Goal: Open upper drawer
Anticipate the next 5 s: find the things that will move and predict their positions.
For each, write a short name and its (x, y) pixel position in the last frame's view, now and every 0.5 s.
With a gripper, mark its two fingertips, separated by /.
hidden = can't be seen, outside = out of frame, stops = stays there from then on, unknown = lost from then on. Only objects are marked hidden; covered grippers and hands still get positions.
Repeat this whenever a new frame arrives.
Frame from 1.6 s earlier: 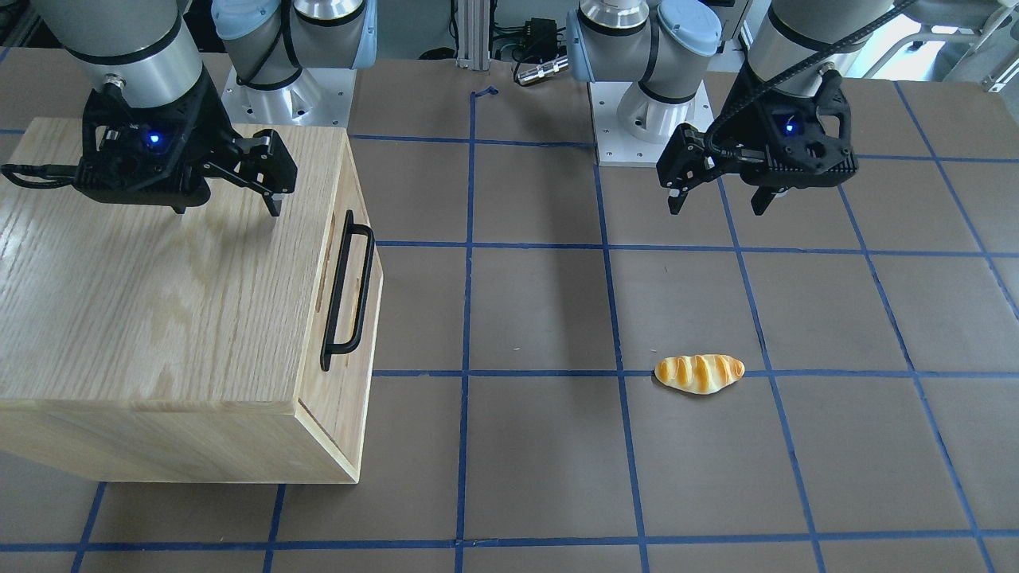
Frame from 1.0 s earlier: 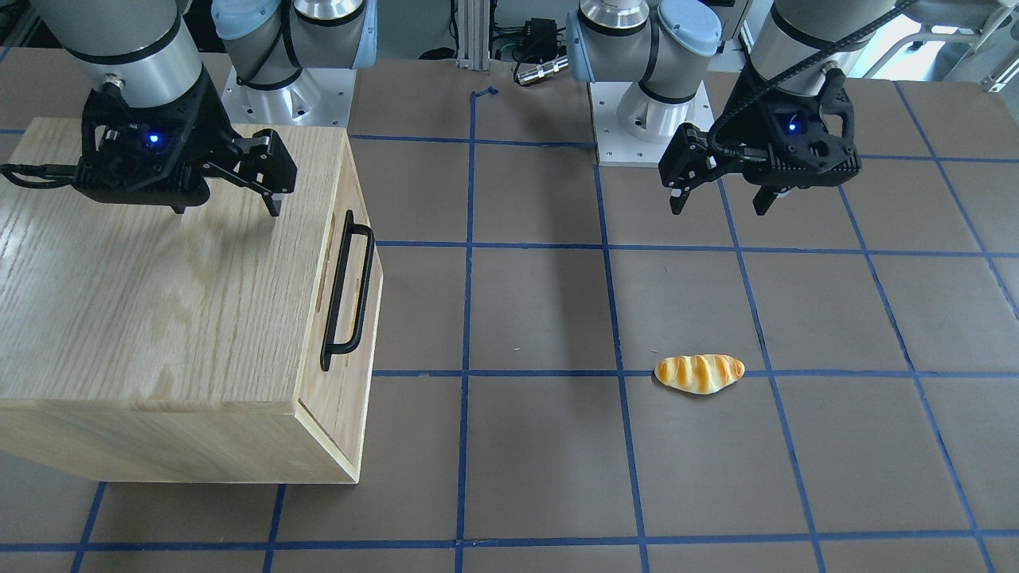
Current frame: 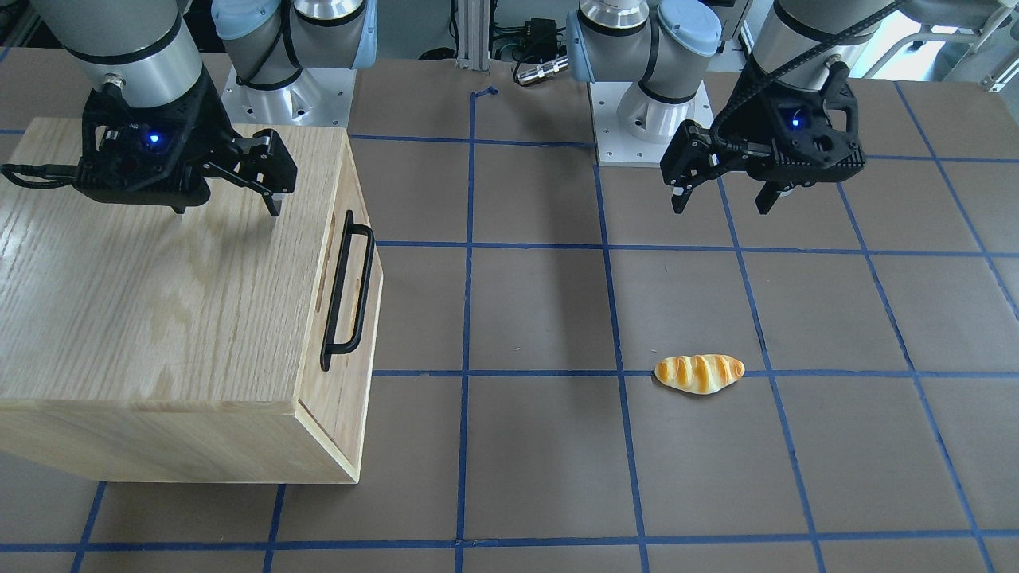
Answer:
robot's left gripper: (760, 201)/(680, 203) (761, 206)/(681, 208) (752, 221)/(674, 223) (713, 244)/(641, 250) (643, 258)/(572, 267) (571, 269)/(499, 278) (500, 270)/(428, 271) (454, 290)/(381, 281) (444, 296)/(373, 285) (439, 295)/(369, 285) (432, 292)/(361, 280)

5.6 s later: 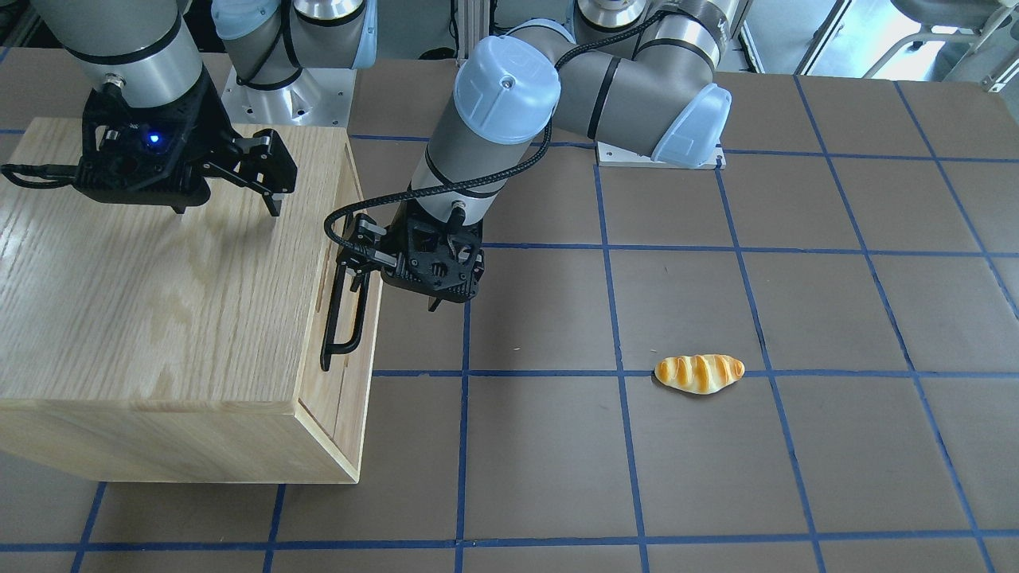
upper wooden drawer with black handle: (194, 293) (208, 293) (221, 293) (234, 293) (248, 293) (259, 293) (268, 293) stops
robot's left gripper: (433, 296)/(363, 283) (452, 310)/(381, 297) (459, 311)/(388, 298) (470, 311)/(399, 300) (494, 308)/(424, 300) (501, 307)/(430, 300) (511, 305)/(439, 298) (530, 305)/(457, 298) (532, 305)/(460, 296) (520, 305)/(448, 297) (519, 309)/(447, 302)

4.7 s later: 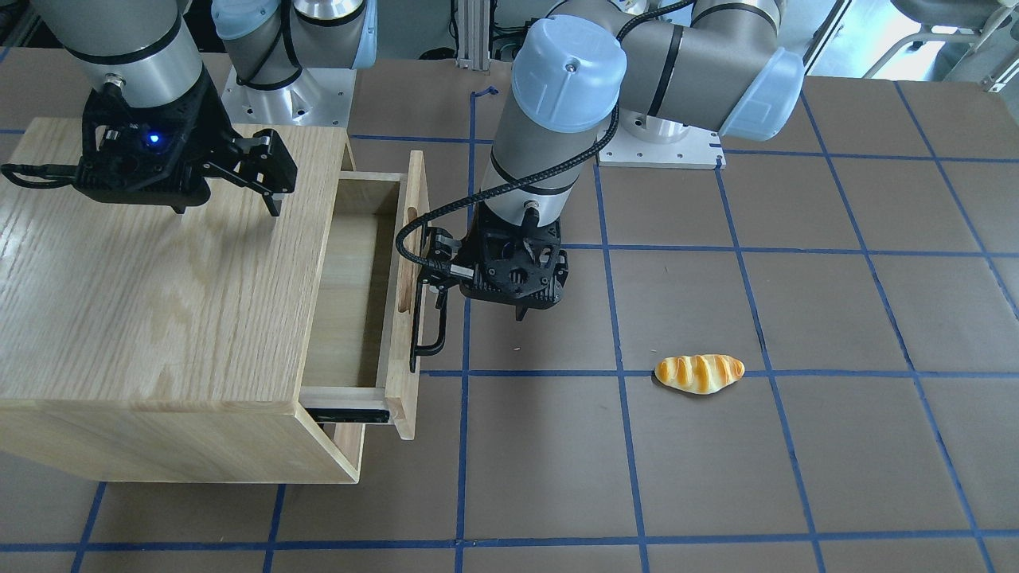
upper wooden drawer with black handle: (272, 293) (276, 293) (282, 293) (290, 293) (300, 293) (307, 293) (312, 293) stops
robot's left gripper: (519, 306)/(447, 299) (520, 310)/(448, 302) (525, 312)/(454, 303) (532, 315)/(460, 305) (543, 319)/(471, 309) (553, 321)/(480, 310) (560, 323)/(487, 311) (559, 322)/(486, 309) (548, 321)/(475, 309) (550, 325)/(478, 313) (554, 327)/(482, 314)

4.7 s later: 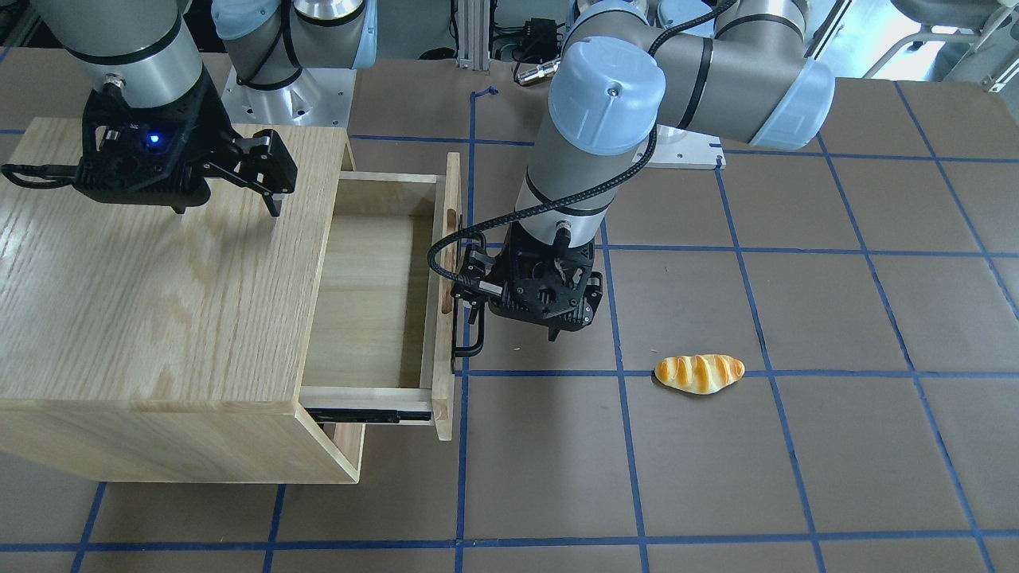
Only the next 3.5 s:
upper wooden drawer with black handle: (314, 293) (321, 293) (328, 293) (332, 293) stops
robot's left gripper: (551, 326)/(479, 313) (555, 328)/(483, 315) (564, 331)/(492, 317) (576, 336)/(503, 320) (584, 315)/(509, 299) (662, 262)/(581, 254) (751, 208)/(668, 210) (770, 195)/(689, 201)

